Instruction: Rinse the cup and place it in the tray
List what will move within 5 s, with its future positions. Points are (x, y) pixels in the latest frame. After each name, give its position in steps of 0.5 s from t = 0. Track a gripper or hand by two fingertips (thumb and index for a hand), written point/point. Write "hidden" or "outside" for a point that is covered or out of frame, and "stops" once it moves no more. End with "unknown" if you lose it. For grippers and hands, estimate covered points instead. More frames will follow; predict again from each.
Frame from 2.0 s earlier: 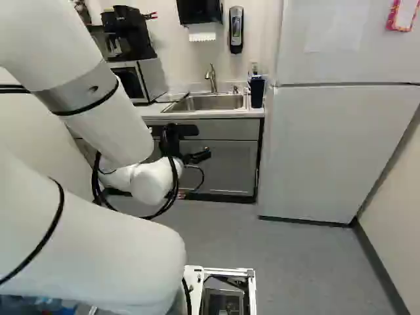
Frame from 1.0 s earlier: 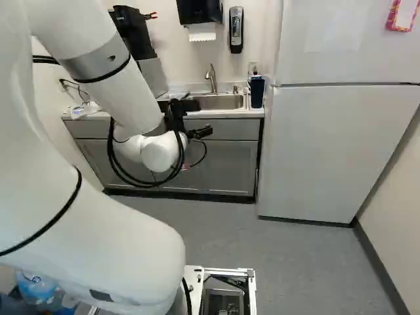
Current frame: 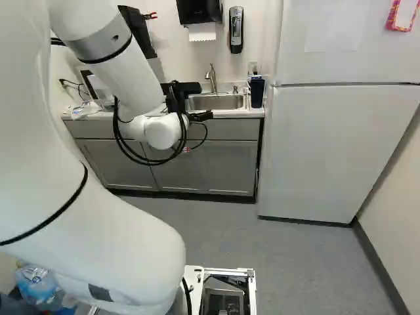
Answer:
black robot gripper: (171, 112)/(210, 112) (170, 107)/(210, 107) (170, 102)/(210, 102) (169, 97)/(210, 97) (168, 93)/(210, 93) (167, 88)/(209, 88) (166, 82)/(209, 83) (165, 77)/(209, 78) (163, 71)/(209, 72) (162, 65)/(208, 67) (161, 59)/(208, 61)

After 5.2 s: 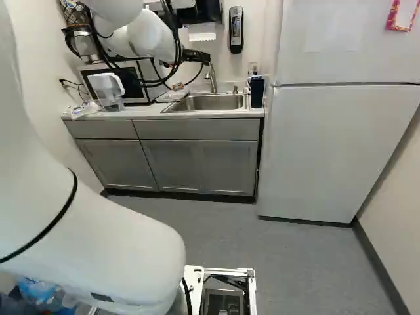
black cup: (257, 93) (257, 93) (257, 93) (259, 95) (262, 96) (266, 99) (261, 100) (252, 101) (253, 103) (256, 105) (257, 108)
metal faucet handle: (212, 68) (212, 68) (212, 68) (211, 68) (211, 68) (212, 69) (203, 70) (190, 71) (187, 71) stops

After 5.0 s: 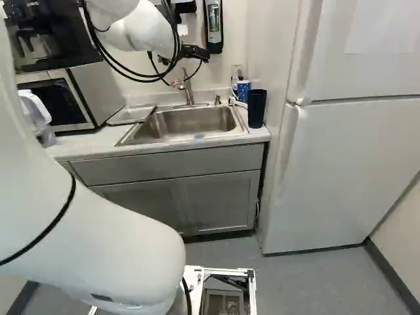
black robot gripper: (161, 59)/(207, 60) (161, 59)/(207, 60) (161, 59)/(207, 60) (161, 59)/(207, 60) (163, 59)/(207, 60) (165, 60)/(208, 60) (167, 60)/(208, 60) (169, 61)/(208, 62) (170, 64)/(208, 65) (172, 68)/(208, 68) (174, 71)/(208, 72)
hand on the left: outside outside outside outside outside outside (419, 282)/(399, 278) (418, 237)/(385, 241) (415, 209)/(369, 223) (417, 208)/(367, 222) (419, 216)/(371, 226)
hand on the right: outside outside outside outside outside outside (419, 215)/(407, 228) (419, 188)/(387, 198) (417, 180)/(375, 186) (419, 181)/(374, 185) (419, 184)/(378, 190)

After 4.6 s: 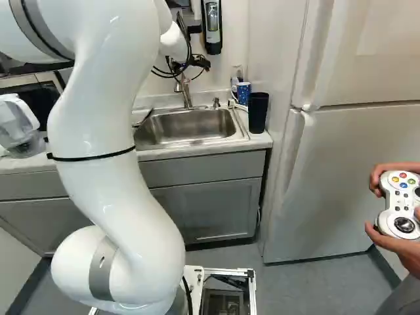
black robot gripper: (173, 68)/(208, 69) (174, 72)/(208, 72) (174, 70)/(208, 70) (174, 67)/(208, 68) (174, 64)/(208, 65) (171, 64)/(206, 64) (166, 67)/(202, 67) (161, 74)/(198, 73) (157, 80)/(194, 78) (157, 88)/(192, 86) (157, 95)/(192, 92)
hand on the left: (417, 209)/(367, 222) (419, 218)/(371, 227) (419, 218)/(372, 227) (419, 218)/(373, 227) (419, 218)/(374, 226) (419, 221)/(377, 228) (419, 228)/(374, 233) (419, 235)/(368, 238) (419, 242)/(361, 243) (419, 245)/(358, 244) (416, 239)/(354, 244)
hand on the right: (419, 182)/(374, 186) (419, 185)/(379, 191) (419, 185)/(378, 190) (419, 186)/(378, 190) (419, 186)/(378, 191) (419, 188)/(380, 193) (419, 192)/(379, 197) (419, 195)/(377, 202) (419, 199)/(375, 207) (419, 201)/(373, 207) (419, 203)/(372, 207)

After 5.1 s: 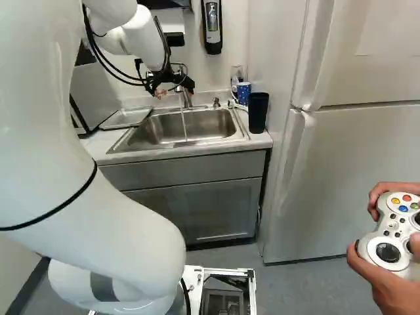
black robot gripper: (157, 96)/(192, 93) (159, 97)/(194, 95) (166, 99)/(200, 97) (175, 100)/(210, 99) (184, 102)/(219, 101) (194, 104)/(229, 106) (206, 105)/(240, 109) (216, 105)/(250, 110) (223, 106)/(257, 111) (227, 105)/(261, 112) (233, 104)/(266, 112)
hand on the left: (415, 235)/(352, 244) (413, 232)/(350, 240) (411, 229)/(348, 239) (407, 226)/(346, 240) (403, 223)/(344, 241) (395, 219)/(340, 238) (390, 219)/(337, 239) (384, 218)/(334, 239) (375, 217)/(331, 237) (371, 219)/(330, 238) (369, 227)/(333, 241)
hand on the right: (419, 203)/(371, 207) (415, 204)/(373, 205) (411, 203)/(373, 203) (405, 200)/(372, 201) (399, 197)/(371, 200) (391, 193)/(368, 198) (386, 194)/(364, 198) (382, 195)/(361, 197) (381, 196)/(359, 197) (382, 198)/(358, 198) (386, 203)/(360, 202)

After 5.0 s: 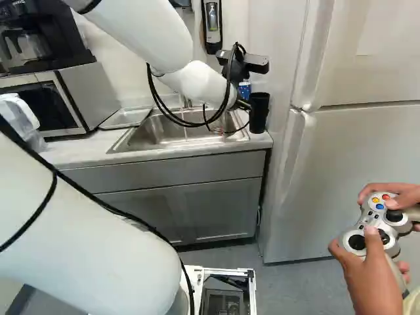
hand on the left: (369, 227)/(333, 241) (371, 232)/(337, 243) (374, 233)/(339, 244) (383, 232)/(341, 246) (365, 248)/(342, 248) (386, 245)/(345, 252) (395, 249)/(348, 258) (396, 250)/(348, 259) (395, 251)/(350, 260) (390, 259)/(351, 262) (388, 263)/(350, 264)
hand on the right: (386, 203)/(360, 202) (388, 201)/(364, 204) (390, 203)/(366, 206) (394, 209)/(366, 207) (395, 211)/(368, 208) (398, 215)/(370, 211) (401, 219)/(372, 214) (402, 219)/(373, 215) (402, 221)/(374, 216) (402, 224)/(374, 218) (401, 226)/(373, 219)

